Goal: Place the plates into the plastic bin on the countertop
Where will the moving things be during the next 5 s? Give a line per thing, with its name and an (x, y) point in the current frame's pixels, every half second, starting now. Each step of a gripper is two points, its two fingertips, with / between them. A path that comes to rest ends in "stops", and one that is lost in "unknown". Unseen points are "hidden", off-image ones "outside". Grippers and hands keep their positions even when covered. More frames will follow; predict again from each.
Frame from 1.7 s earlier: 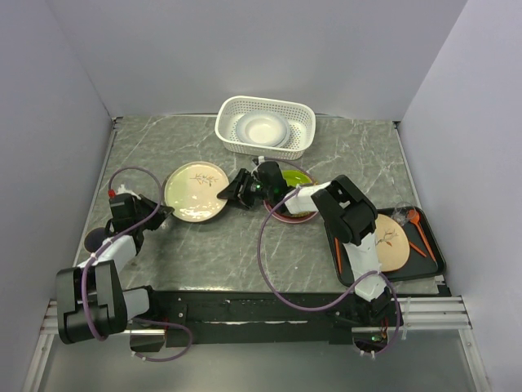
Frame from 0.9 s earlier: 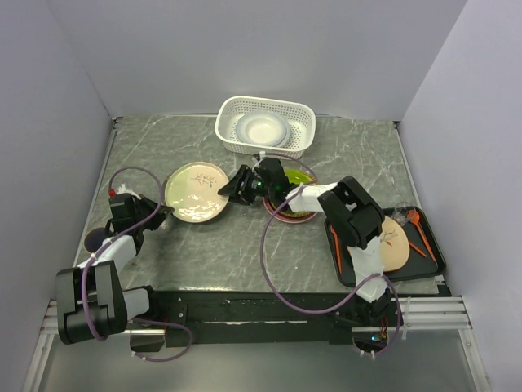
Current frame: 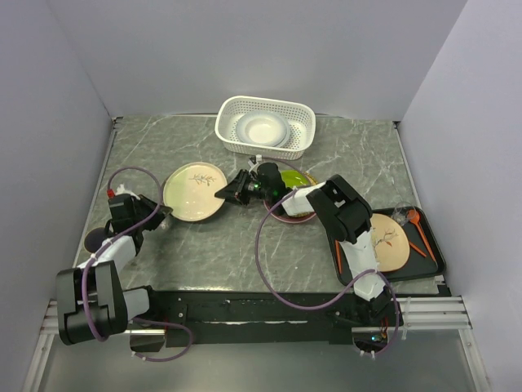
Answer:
green and cream plate with twig pattern: (195, 191) (196, 194) (197, 194) (199, 194) (207, 185) (218, 174) (237, 152) (247, 130) (247, 125) (255, 121) (268, 114)
robot's left gripper: (169, 211)/(170, 208) (161, 216)/(177, 201) (160, 217)/(176, 203) (165, 217)/(181, 203) (168, 217)/(184, 204) (169, 217)/(185, 203) (171, 218)/(187, 205) (174, 218)/(190, 205) (179, 216)/(195, 204) (187, 218)/(204, 207) (188, 214)/(205, 204)
robot's right gripper: (215, 196)/(216, 197) (216, 199)/(217, 200) (216, 198)/(218, 200) (219, 196)/(220, 197) (221, 192)/(222, 193) (237, 177)/(238, 179) (255, 152)/(256, 153) (266, 138)/(267, 139) (264, 128)/(265, 130) (271, 124)/(272, 126) (282, 120)/(283, 122)

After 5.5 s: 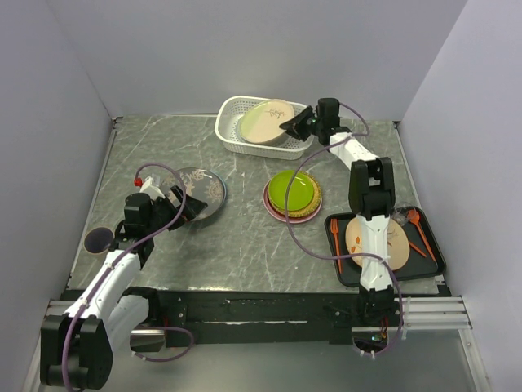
green and cream plate with twig pattern: (267, 122) (266, 116) (266, 118) (265, 123) (267, 126) (269, 129) (272, 132) (275, 133) (279, 136) stops
white perforated plastic bin: (265, 127) (265, 127) (265, 127) (265, 127) (265, 127) (267, 130) (272, 133) (275, 135) (278, 137) stops
white deep plate: (263, 129) (263, 129) (263, 129) (263, 129) (263, 129) (264, 131) (268, 133) (270, 134) (274, 136) stops
robot's left gripper: (188, 214)/(206, 204) (187, 215)/(205, 204) (186, 216)/(204, 205) (185, 216)/(204, 205) (185, 218)/(204, 208) (185, 218)/(204, 208) (186, 219)/(204, 209) (186, 218)/(205, 208) (185, 219)/(204, 208) (178, 220)/(197, 207) (173, 218)/(193, 204)
robot's right gripper: (281, 126)/(282, 128) (279, 124)/(280, 126) (279, 125)/(280, 127) (278, 131)/(279, 133) (279, 134)/(284, 140) (280, 139)/(288, 145) (287, 144)/(295, 150) (286, 140)/(297, 148) (293, 142)/(306, 151) (297, 131)/(310, 140) (300, 130)/(313, 138)

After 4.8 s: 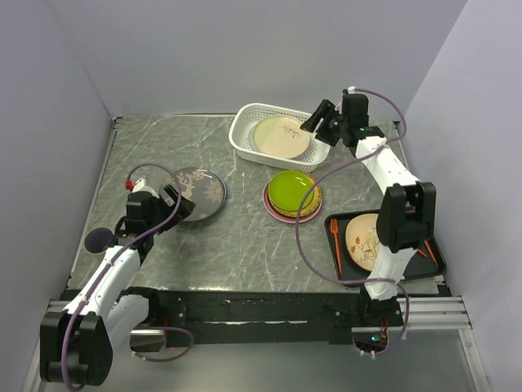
grey reindeer plate: (193, 194) (193, 194) (193, 194) (193, 194) (194, 195) (195, 195) (197, 199) (198, 201) (199, 204) (203, 206) (206, 208)
robot's left gripper: (173, 217)/(193, 204) (167, 218)/(186, 203) (165, 220)/(182, 203) (168, 217)/(179, 206) (173, 203)/(174, 203) (175, 204)/(175, 204) (177, 211)/(177, 211) (177, 213)/(177, 212) (178, 216)/(178, 215) (180, 217)/(180, 217) (184, 218)/(184, 217)
robot's right gripper: (301, 128)/(315, 136) (286, 145)/(299, 152) (266, 173)/(279, 179) (262, 188)/(273, 194) (254, 200)/(265, 206) (239, 215)/(249, 220) (225, 228)/(234, 234) (223, 224)/(231, 231) stops

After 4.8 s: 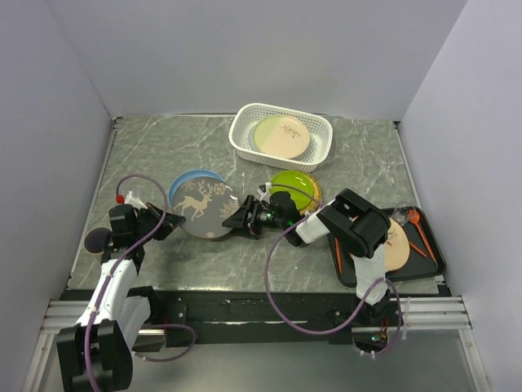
grey reindeer plate: (206, 207) (208, 210) (210, 209) (210, 208) (212, 210) (214, 214) (220, 212) (231, 202) (250, 180) (253, 167) (268, 147)
robot's left gripper: (183, 218)/(183, 217) (186, 220)/(186, 219) (187, 219)/(187, 219) (187, 219)/(187, 218) (187, 220)/(188, 218) (182, 223)/(193, 211) stops
robot's right gripper: (223, 223)/(230, 231) (223, 223)/(229, 230) (225, 223)/(227, 225) (226, 222)/(226, 223) (226, 223)/(227, 224) (229, 226)/(230, 227) (232, 225)/(233, 226) (246, 214)/(246, 215) (263, 192)/(264, 193) (266, 180)/(266, 181) (280, 159)/(281, 160)

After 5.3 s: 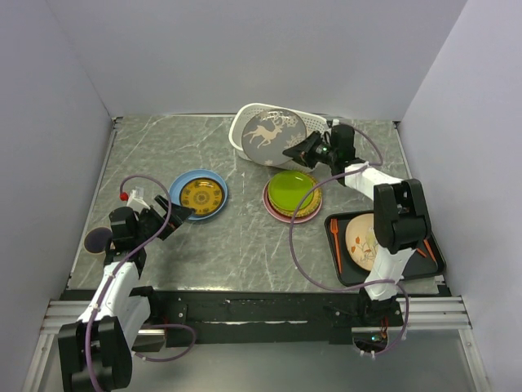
grey reindeer plate: (274, 137) (282, 130) (285, 132) (285, 131) (284, 133) (279, 133) stops
robot's right gripper: (284, 152)/(285, 153) (291, 146)/(292, 147) (294, 145)/(294, 146) (293, 144)/(294, 145) (292, 145)/(292, 147) (285, 145)/(286, 147) (283, 145)/(290, 154) (290, 145)/(298, 155) (314, 133)/(320, 139) (343, 154)/(348, 161) (331, 150)/(336, 157)

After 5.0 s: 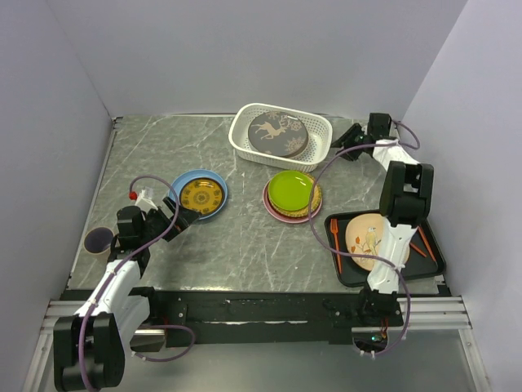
green and cream plate with twig pattern: (280, 136) (273, 134) (258, 131) stops
grey reindeer plate: (277, 134) (270, 132) (255, 129) stops
white perforated plastic bin: (281, 137) (273, 135) (259, 132) stops
robot's right gripper: (330, 146)/(335, 154) (319, 143)/(325, 150) (307, 148)/(313, 155) (324, 153)/(329, 160) (321, 160)/(327, 167) (306, 184)/(313, 190) (308, 190)/(316, 196) (307, 192)/(314, 198) (303, 191)/(310, 197) (299, 193)/(306, 198) (302, 198)/(302, 198)

